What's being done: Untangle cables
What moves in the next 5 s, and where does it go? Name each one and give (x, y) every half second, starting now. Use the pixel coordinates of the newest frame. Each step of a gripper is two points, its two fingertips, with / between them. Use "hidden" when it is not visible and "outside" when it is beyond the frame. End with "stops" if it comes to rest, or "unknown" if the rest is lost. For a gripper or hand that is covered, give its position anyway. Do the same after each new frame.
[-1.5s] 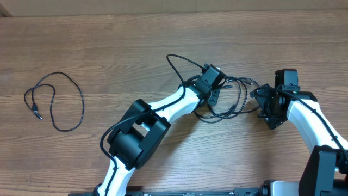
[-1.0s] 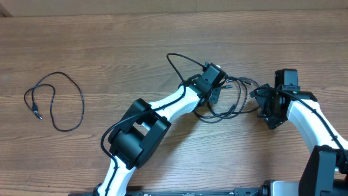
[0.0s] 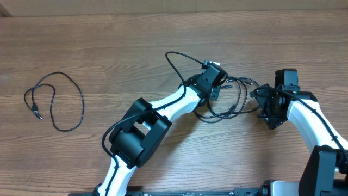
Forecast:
black cable with silver plugs: (226, 100) (225, 100) (225, 100) (225, 100) (222, 100) (218, 97) (209, 97) (207, 97) (206, 97) (200, 95) (197, 93)
black cable with black plugs: (227, 100) (227, 100) (226, 101) (226, 101) (223, 101) (218, 100) (209, 101) (206, 101) (205, 101) (201, 98) (207, 96)
robot's left gripper: (205, 83)/(213, 85) (202, 85)/(207, 87) (206, 88)/(207, 88) (201, 98)/(201, 98) (203, 94)/(203, 94) (203, 83)/(204, 83) (198, 81)/(198, 81) (196, 82)/(196, 82) (196, 82)/(197, 82) (186, 74)/(186, 73) (154, 62)/(154, 62)
robot's right gripper: (253, 97)/(267, 119) (253, 97)/(267, 119) (253, 97)/(267, 119) (253, 97)/(267, 119) (253, 97)/(267, 119) (253, 97)/(267, 119) (253, 95)/(266, 117) (231, 98)/(241, 114) (210, 100)/(217, 109) (205, 108)/(205, 108) (216, 107)/(216, 107)

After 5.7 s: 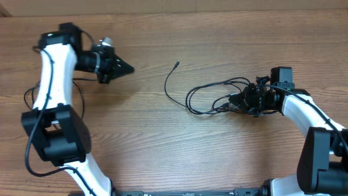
robot's left gripper: (135, 71)/(135, 70) (158, 89)/(170, 86) (194, 98)/(203, 106) (201, 103)/(208, 114) (206, 105)/(212, 114) (211, 110)/(215, 117) (209, 111)/(214, 119) (209, 112)/(213, 119) (211, 115)/(211, 116) (209, 97)/(209, 97) (187, 83)/(187, 83)
robot's right gripper: (230, 100)/(230, 100) (233, 104)/(233, 104) (237, 107)/(237, 107) stops

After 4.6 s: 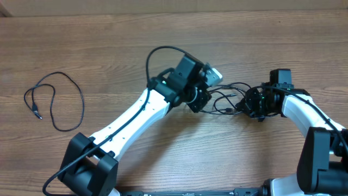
black cable with silver plugs: (213, 96) (207, 89) (194, 83) (174, 86) (169, 103) (169, 106) (168, 106) (168, 106) (168, 106) (166, 105) (163, 102)
black cable with black plugs: (225, 99) (218, 102) (215, 103) (217, 104) (219, 106) (219, 106) (218, 106) (218, 105) (217, 104) (216, 103) (214, 102)
robot's left gripper: (205, 95)/(205, 95) (181, 76)/(181, 76) (143, 59)/(143, 59) (87, 54)/(87, 54) (86, 62)/(86, 62) (133, 76)/(136, 74) (171, 89)/(182, 86) (181, 87)/(202, 83) (186, 89)/(200, 85) (180, 93)/(187, 92) (152, 89)/(152, 89)
robot's right gripper: (237, 107)/(238, 107) (239, 107)/(239, 107) (239, 107)/(239, 107) (246, 110)/(246, 110) (252, 114)/(254, 115) (239, 110)/(247, 119) (236, 110)/(245, 119) (234, 109)/(243, 117) (222, 108)/(231, 115) (222, 109)/(231, 115) (223, 113)/(223, 113)

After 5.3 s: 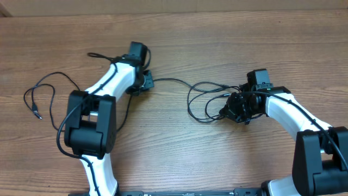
black cable with silver plugs: (161, 100) (162, 101) (164, 103) (165, 103) (165, 103) (165, 103) (162, 102) (159, 100) (157, 100) (156, 100) (150, 99)
black cable with black plugs: (213, 101) (213, 102) (213, 103) (213, 103) (213, 103) (213, 103) (207, 95) (202, 86) (199, 84) (196, 84) (184, 80)
robot's left gripper: (142, 89)/(144, 89) (158, 93)/(167, 91) (183, 92)/(197, 94) (188, 93)/(201, 95) (188, 91)/(199, 93) (192, 94)/(193, 94) (186, 90)/(186, 90) (187, 67)/(187, 67) (186, 64)/(186, 64) (185, 65)/(185, 65) (171, 56)/(171, 56)
robot's right gripper: (221, 113)/(221, 113) (217, 109)/(228, 118) (224, 112)/(236, 121) (232, 112)/(241, 119) (235, 113)/(242, 118) (235, 112)/(242, 117) (234, 108)/(245, 116) (230, 104)/(240, 111) (225, 105)/(229, 107) (232, 107)/(232, 107) (222, 104)/(228, 110)

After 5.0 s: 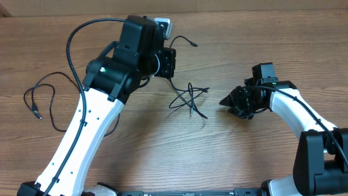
black cable with silver plugs: (149, 99) (147, 99) (146, 98) (145, 98) (145, 98) (150, 98) (161, 99) (179, 102) (185, 103) (182, 103) (181, 103)
black cable with black plugs: (183, 79) (177, 78) (173, 78) (170, 79) (170, 79) (169, 75) (162, 78) (148, 75) (139, 77) (149, 87) (148, 90)
robot's left gripper: (170, 56)/(170, 56) (163, 55)/(163, 55) (156, 57)/(156, 57) (152, 59)/(152, 59) (151, 59)/(151, 59) (143, 58)/(143, 58) (119, 57)/(119, 57) (95, 54)/(95, 54) (70, 55)/(70, 55) (65, 69)/(65, 69) (71, 79)/(71, 79)
robot's right gripper: (221, 104)/(227, 110) (197, 99)/(203, 102) (191, 101)/(199, 101) (193, 103)/(200, 100) (186, 113)/(189, 109) (203, 100)/(203, 100) (238, 98)/(238, 98) (269, 104)/(269, 104) (272, 107)/(272, 107) (264, 106)/(264, 106) (263, 106)/(263, 106)

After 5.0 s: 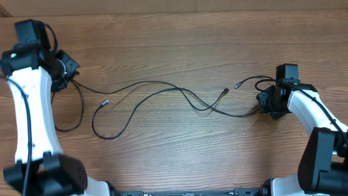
black cable with black plugs: (148, 89) (148, 94) (144, 95) stops
robot's left gripper: (70, 77)/(70, 77) (84, 99)/(88, 95) (80, 93)/(101, 76) (133, 76)/(152, 71) (161, 78)/(173, 74) (164, 80)/(175, 76) (168, 85)/(168, 85) (147, 87)/(147, 87) (137, 74)/(140, 73) (154, 85)/(169, 85) (166, 83)/(180, 87)

